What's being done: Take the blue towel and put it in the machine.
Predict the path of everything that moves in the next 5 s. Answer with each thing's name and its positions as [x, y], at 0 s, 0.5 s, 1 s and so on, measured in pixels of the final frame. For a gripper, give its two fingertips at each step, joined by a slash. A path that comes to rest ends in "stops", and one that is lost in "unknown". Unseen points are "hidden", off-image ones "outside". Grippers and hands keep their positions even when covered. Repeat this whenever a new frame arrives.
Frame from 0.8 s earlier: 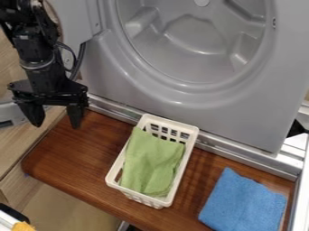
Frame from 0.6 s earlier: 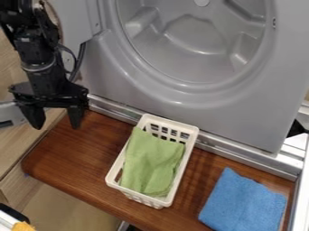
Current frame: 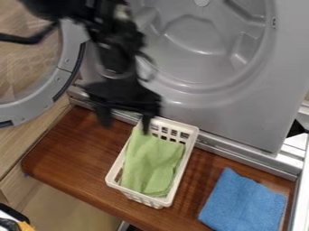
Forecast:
blue towel: [244, 205] [244, 205] [244, 205] [244, 205] [244, 206] [243, 207] [242, 188] [223, 143] [191, 91] [175, 72] [176, 70]
black robot gripper: [106, 127]/[145, 135] [180, 152]/[220, 168] [200, 179]/[239, 196] [221, 206]/[257, 224] [233, 216]/[257, 228] [240, 220]/[251, 226] [242, 190]/[253, 195] [224, 139]/[235, 143] [190, 89]/[201, 92] [174, 71]/[184, 74] [175, 70]/[185, 74]

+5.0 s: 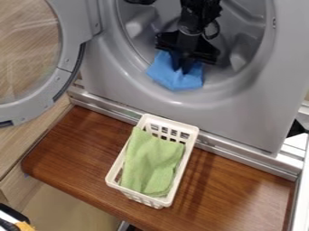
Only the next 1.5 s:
black robot gripper: [175, 70]/[185, 74] [168, 64]/[193, 72] [177, 57]/[213, 67] [200, 94]/[244, 103]

